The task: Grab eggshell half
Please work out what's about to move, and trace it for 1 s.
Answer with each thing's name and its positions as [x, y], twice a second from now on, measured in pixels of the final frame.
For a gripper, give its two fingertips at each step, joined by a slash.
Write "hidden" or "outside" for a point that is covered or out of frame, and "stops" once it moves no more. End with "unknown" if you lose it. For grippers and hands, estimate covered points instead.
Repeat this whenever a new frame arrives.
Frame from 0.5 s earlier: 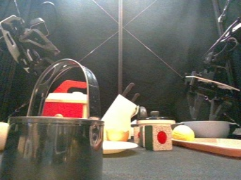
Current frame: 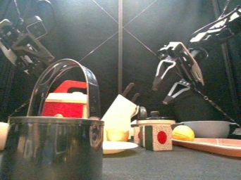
left gripper: [53, 60]/[48, 69] [76, 107]/[71, 106] [79, 120]/[68, 121]
right gripper: [154, 89]/[165, 103] [138, 95]/[147, 104] [144, 94]/[149, 104]

